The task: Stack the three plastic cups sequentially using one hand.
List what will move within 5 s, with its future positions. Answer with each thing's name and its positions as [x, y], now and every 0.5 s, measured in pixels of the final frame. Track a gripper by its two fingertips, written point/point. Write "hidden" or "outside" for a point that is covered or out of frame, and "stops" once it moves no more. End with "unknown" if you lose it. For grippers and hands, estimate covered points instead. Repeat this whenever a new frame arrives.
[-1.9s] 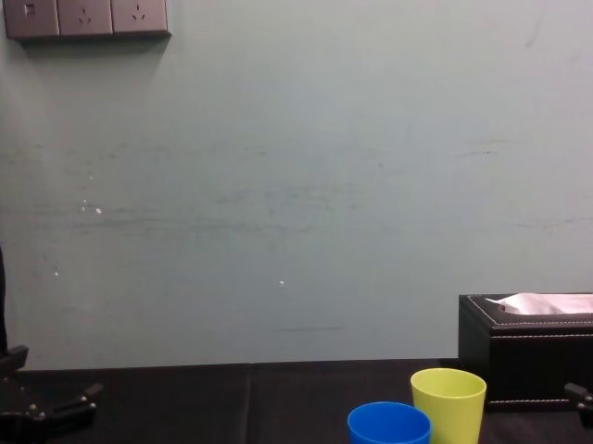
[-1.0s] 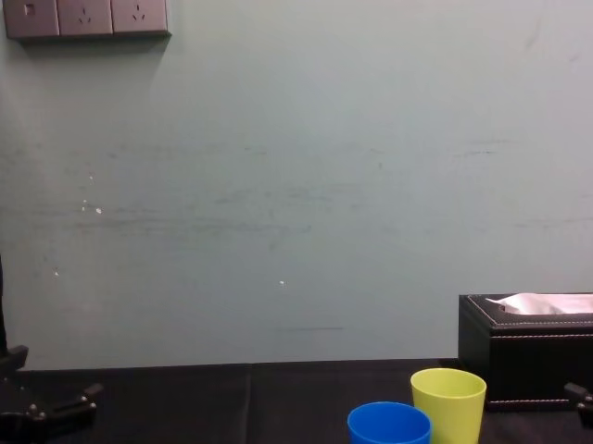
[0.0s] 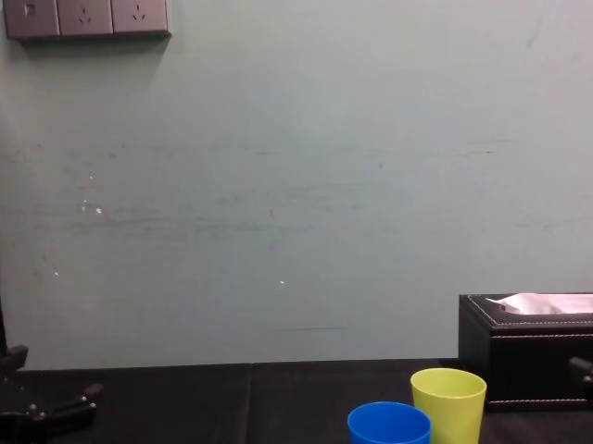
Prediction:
purple plastic cup: hidden hidden hidden hidden hidden hidden hidden hidden hidden [511, 431] [497, 355]
right gripper: [573, 364]/[591, 339] outside outside outside outside outside outside outside outside [486, 442]/[496, 416] [473, 361]/[484, 342]

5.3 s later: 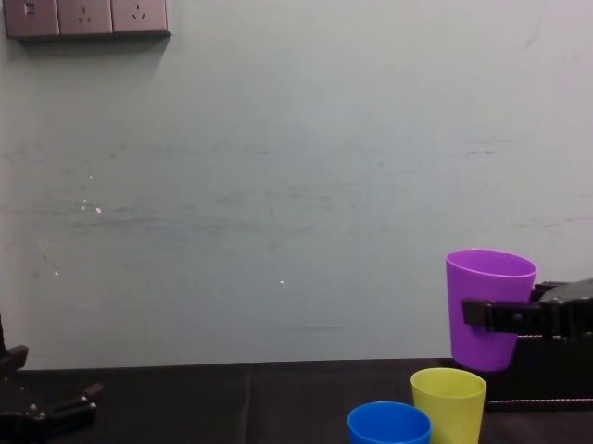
purple plastic cup: [488, 309] [477, 318] [465, 327] [454, 336] [451, 358] [448, 399] [448, 408] stops
right gripper: [465, 312]/[476, 297] [454, 320]/[466, 306] [444, 329]/[455, 314] [433, 338]/[445, 323] [429, 359]/[441, 343] [426, 363]/[453, 337] [432, 358]/[472, 332] [441, 352]/[492, 328] [461, 397]/[500, 374] [477, 442]/[500, 422] outside

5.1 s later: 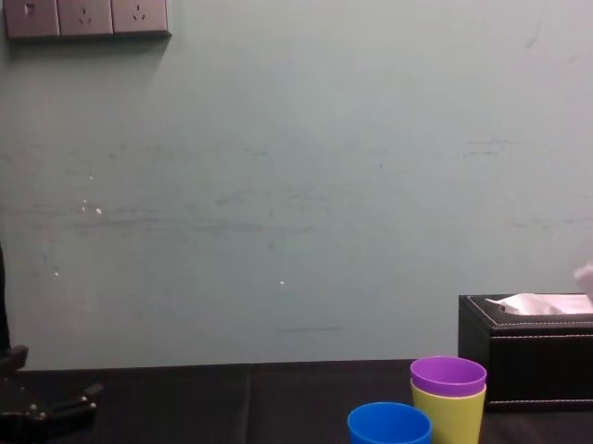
blue plastic cup: [389, 442] [389, 442] [389, 442] [388, 442] [386, 442] [386, 442] [387, 442] [385, 439] [391, 417] [415, 380] [440, 342]
right gripper: outside [422, 442]/[449, 442] [394, 442]/[428, 442] [382, 442]/[418, 442] [371, 442]/[408, 442] [364, 442]/[400, 442] [363, 442]/[392, 442] [361, 442]/[380, 439] [363, 428]/[384, 415] [386, 388]/[409, 374] [410, 348]/[434, 334]

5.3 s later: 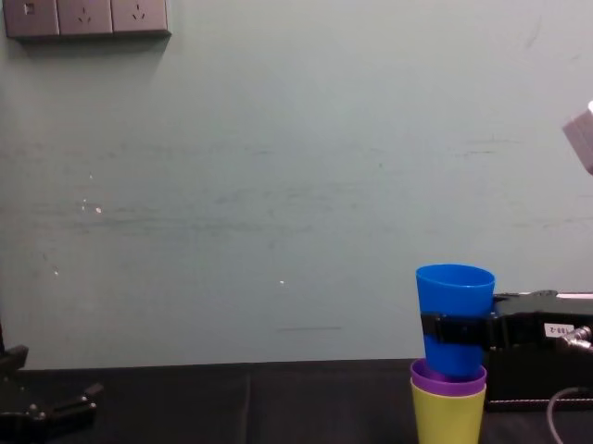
blue plastic cup: [454, 320] [454, 340] [453, 347] [449, 381] [448, 398] stops
right gripper: [423, 324]/[449, 310] [423, 345]/[449, 331] [420, 352]/[449, 336] [417, 354]/[466, 332] [466, 349]/[525, 325] [539, 353]/[591, 330] [557, 398]/[591, 371] stops

